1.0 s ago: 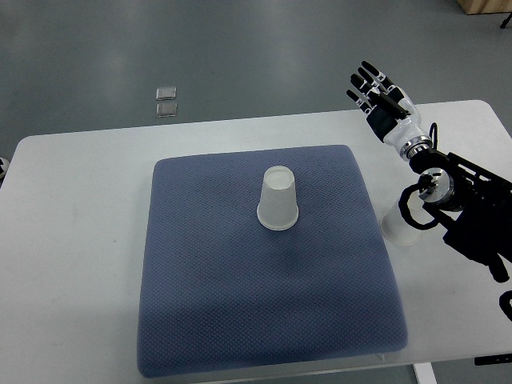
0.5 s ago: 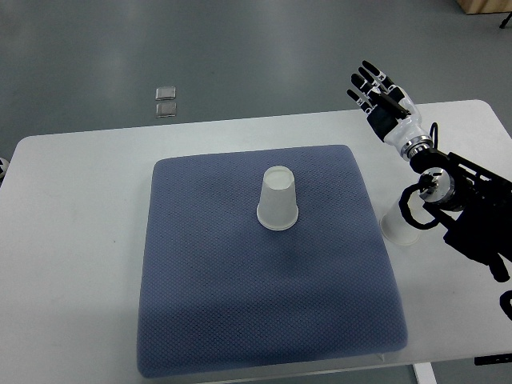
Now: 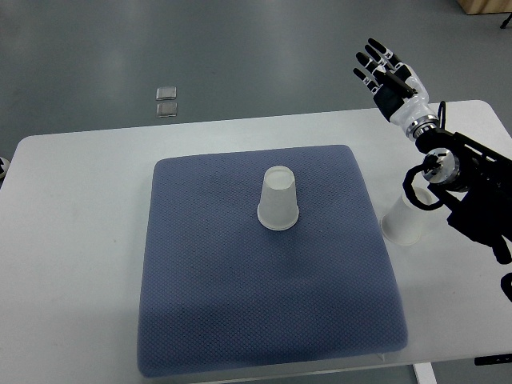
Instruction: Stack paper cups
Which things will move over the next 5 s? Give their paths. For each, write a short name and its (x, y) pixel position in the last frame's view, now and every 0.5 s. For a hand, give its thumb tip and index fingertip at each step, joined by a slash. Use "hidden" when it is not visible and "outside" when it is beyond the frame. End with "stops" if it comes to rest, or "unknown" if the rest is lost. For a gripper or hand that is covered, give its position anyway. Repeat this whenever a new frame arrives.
white paper cup: (406, 217) (406, 217) (406, 217) (406, 217) (406, 217) (406, 217) (405, 219) (411, 198) (376, 149) (309, 137) (280, 153)
five-fingered robot hand: (378, 74)/(370, 40) (366, 56)/(369, 21) (392, 128)/(379, 95) (425, 194)/(395, 168) (429, 212)/(396, 190) (420, 229)/(388, 208) (412, 224)/(389, 208) (417, 201)/(396, 187) (383, 152)/(359, 140) (318, 139)/(290, 129) (288, 155)/(260, 146)

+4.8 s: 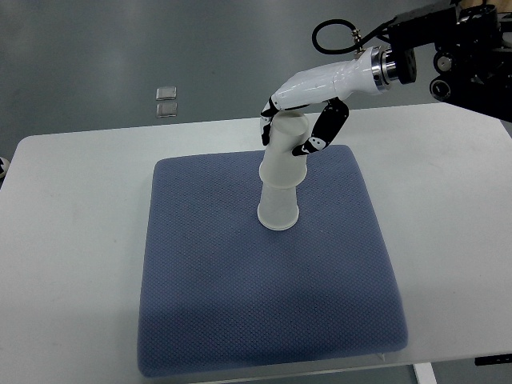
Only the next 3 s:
white paper cup: (285, 150) (274, 157) (280, 166) (284, 176) (278, 190) (278, 193) (278, 195)
five-fingered robot hand: (293, 153)/(265, 144) (282, 158)/(254, 150) (288, 168)/(261, 159) (293, 174)/(265, 163) (294, 154)/(260, 136) (296, 83)/(286, 60) (297, 26)/(306, 0)

